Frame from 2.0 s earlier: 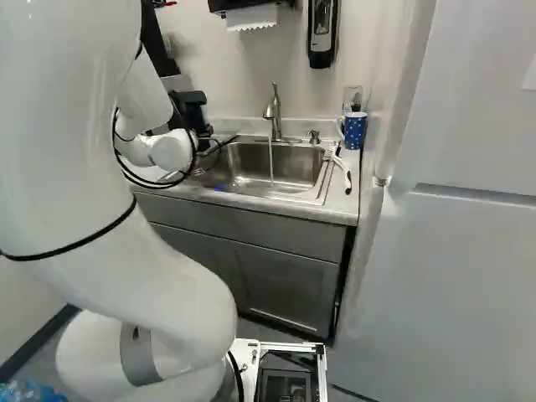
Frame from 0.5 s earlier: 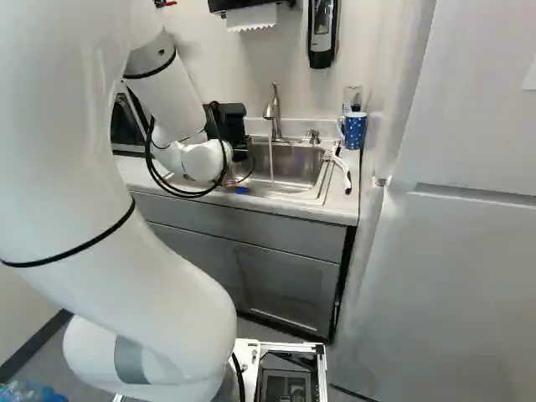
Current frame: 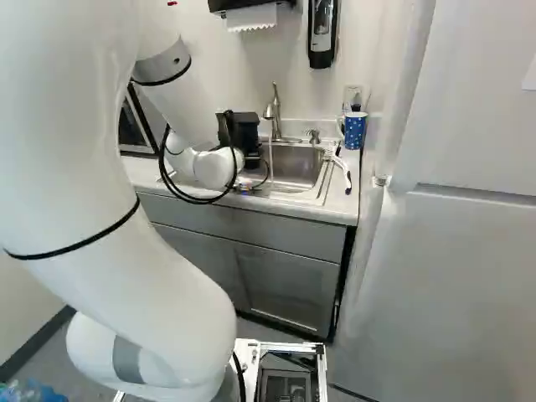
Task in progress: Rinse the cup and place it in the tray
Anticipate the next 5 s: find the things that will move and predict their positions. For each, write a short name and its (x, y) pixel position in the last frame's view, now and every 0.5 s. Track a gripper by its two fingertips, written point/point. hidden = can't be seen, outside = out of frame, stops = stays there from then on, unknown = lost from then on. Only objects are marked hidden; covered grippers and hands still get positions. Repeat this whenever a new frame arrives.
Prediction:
dark blue cup: (250, 151) (261, 152) (268, 152) stops
black robot gripper: (240, 145)/(261, 146) (251, 147)/(272, 147) (258, 147)/(279, 147) stops

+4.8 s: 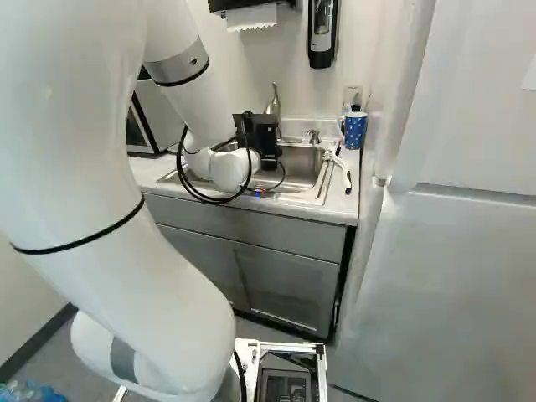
dark blue cup: (268, 152) (268, 152) (268, 152) (268, 152) (264, 152) (254, 151) (241, 145) (231, 139) (223, 135) stops
black robot gripper: (258, 147)/(279, 147) (258, 147)/(279, 147) (258, 147)/(279, 147) (258, 147)/(279, 147) (254, 147)/(275, 147) (244, 146)/(265, 146) (231, 140)/(252, 141) (222, 134)/(243, 134) (213, 130)/(234, 131) (210, 129)/(231, 132) (211, 128)/(231, 135)

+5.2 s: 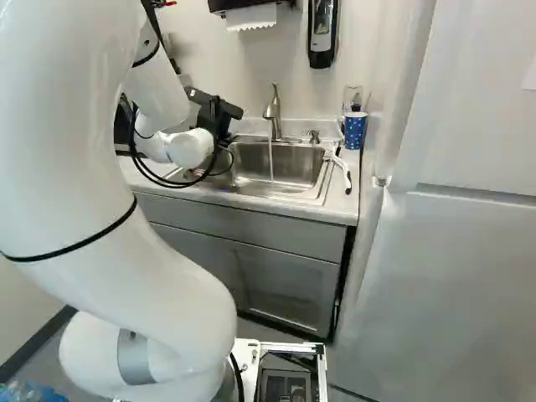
black robot gripper: (212, 127)/(230, 137) (215, 126)/(229, 140) (219, 125)/(229, 142) (223, 125)/(229, 145) (225, 126)/(229, 147) (229, 127)/(227, 148) (230, 129)/(225, 149) (230, 129)/(225, 149) (228, 128)/(227, 148) (226, 126)/(228, 147) (223, 125)/(229, 146)

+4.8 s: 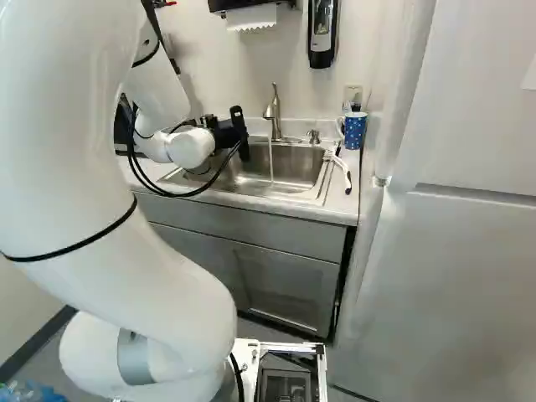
dark blue cup: (228, 137) (226, 136) (224, 135) (222, 135) (220, 135) (220, 135) (219, 134) (217, 133) (211, 131) (204, 130) (200, 129)
black robot gripper: (224, 126)/(229, 147) (221, 125)/(229, 144) (218, 125)/(229, 142) (215, 125)/(229, 140) (212, 127)/(230, 136) (211, 129)/(231, 133) (210, 129)/(231, 131) (208, 128)/(229, 129) (201, 127)/(222, 127) (195, 125)/(215, 126) (190, 125)/(211, 126)

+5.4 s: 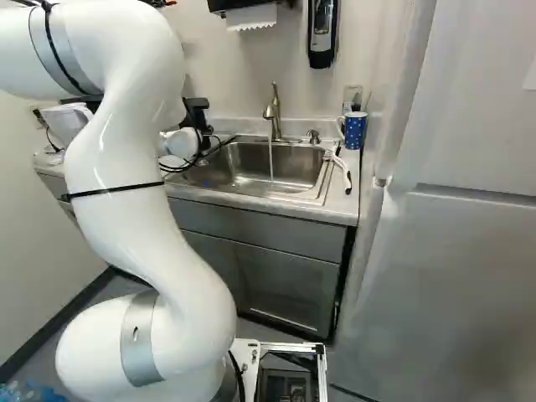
black robot gripper: (189, 128)/(210, 129) (189, 129)/(211, 130) (185, 129)/(215, 130) (183, 127)/(218, 128) (183, 120)/(218, 121) (182, 114)/(217, 115) (181, 109)/(216, 110) (182, 103)/(217, 104) (185, 97)/(220, 98) (192, 89)/(227, 90) (201, 80)/(236, 81)

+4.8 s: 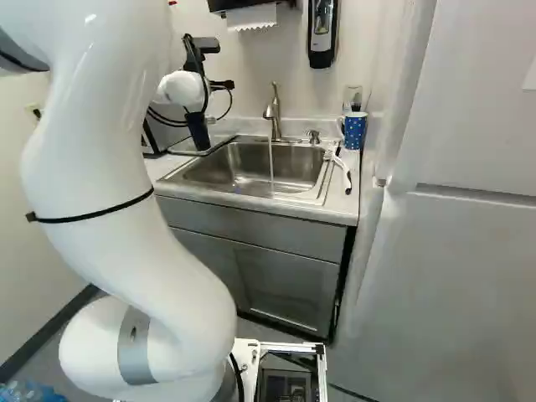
black robot gripper: (197, 84)/(232, 85) (207, 75)/(242, 76) (218, 67)/(253, 68) (232, 64)/(266, 64) (240, 65)/(272, 65) (248, 67)/(277, 67) (254, 73)/(277, 73) (253, 76)/(276, 76) stops

